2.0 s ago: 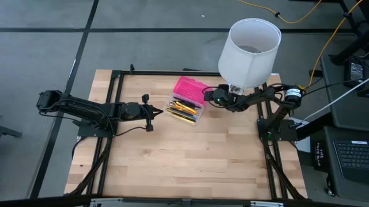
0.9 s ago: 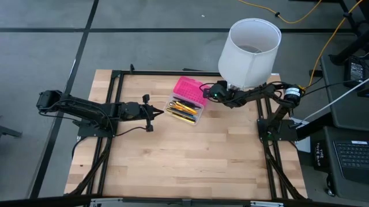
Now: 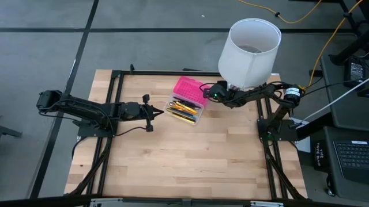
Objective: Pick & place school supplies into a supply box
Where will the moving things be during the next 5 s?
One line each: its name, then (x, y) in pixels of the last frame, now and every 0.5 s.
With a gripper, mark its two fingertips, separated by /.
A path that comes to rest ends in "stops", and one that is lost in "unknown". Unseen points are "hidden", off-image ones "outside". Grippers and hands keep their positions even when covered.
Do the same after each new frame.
clear supply box with pink lid: (187, 100) (187, 100) (187, 100) (189, 102) (191, 105) (189, 106) (188, 108) (187, 108) (188, 108) stops
robot's right gripper: (210, 89)/(215, 89) (211, 89)/(215, 89) (209, 89)/(213, 89) (210, 89)/(212, 89) (210, 88)/(211, 88) (209, 89)/(209, 89) (206, 91)/(207, 91) stops

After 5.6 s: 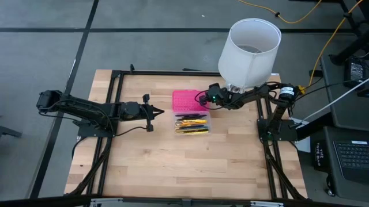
clear supply box with pink lid: (191, 112) (190, 112) (190, 112) (189, 112) (189, 113) (188, 115) (191, 116) (189, 118) (186, 121) (187, 124) (186, 126)
robot's right gripper: (206, 93)/(206, 93) (207, 91)/(207, 91) (203, 89)/(204, 88) (205, 89)/(205, 89) (205, 90)/(206, 90) (206, 92)/(206, 92) (211, 95)/(211, 95) (210, 96)/(210, 96) (195, 97)/(196, 97) stops

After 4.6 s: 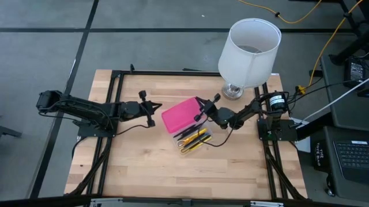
robot's left gripper: (162, 105)/(162, 105) (166, 109)/(166, 109) (172, 112)/(172, 112) (172, 112)/(172, 112) (173, 113)/(173, 113) (173, 114)/(173, 114) (173, 115)/(173, 115) (173, 115)/(173, 115) (173, 115)/(173, 115) (174, 120)/(174, 120) (176, 126)/(176, 126)
robot's right gripper: (195, 98)/(195, 97) (194, 98)/(194, 98) (194, 98)/(194, 98) (193, 99)/(193, 99) (193, 99)/(193, 99) (192, 100)/(192, 100) (191, 101)/(192, 100) (191, 101)/(192, 99) (194, 102)/(196, 100) (205, 100)/(207, 99) (209, 97)/(212, 96)

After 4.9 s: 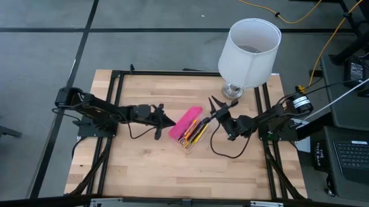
robot's left gripper: (176, 124)/(176, 124) (179, 130)/(179, 130) (174, 122)/(174, 122) (168, 115)/(167, 115) (155, 109)/(155, 109) (148, 104)/(148, 105) (147, 101)/(147, 101) (146, 99)/(147, 99) (146, 97)/(146, 97) stops
robot's right gripper: (209, 98)/(211, 96) (209, 98)/(211, 96) (208, 100)/(209, 99) (195, 108)/(195, 108) (198, 109)/(198, 109) (218, 104)/(218, 103) (227, 106)/(227, 106) (232, 110)/(232, 110) stops

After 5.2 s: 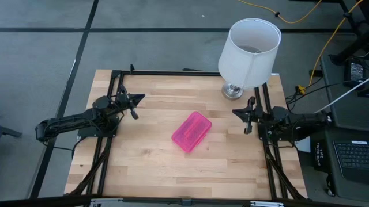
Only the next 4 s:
robot's right gripper: (232, 111)/(233, 110) (235, 133)/(234, 132) stops

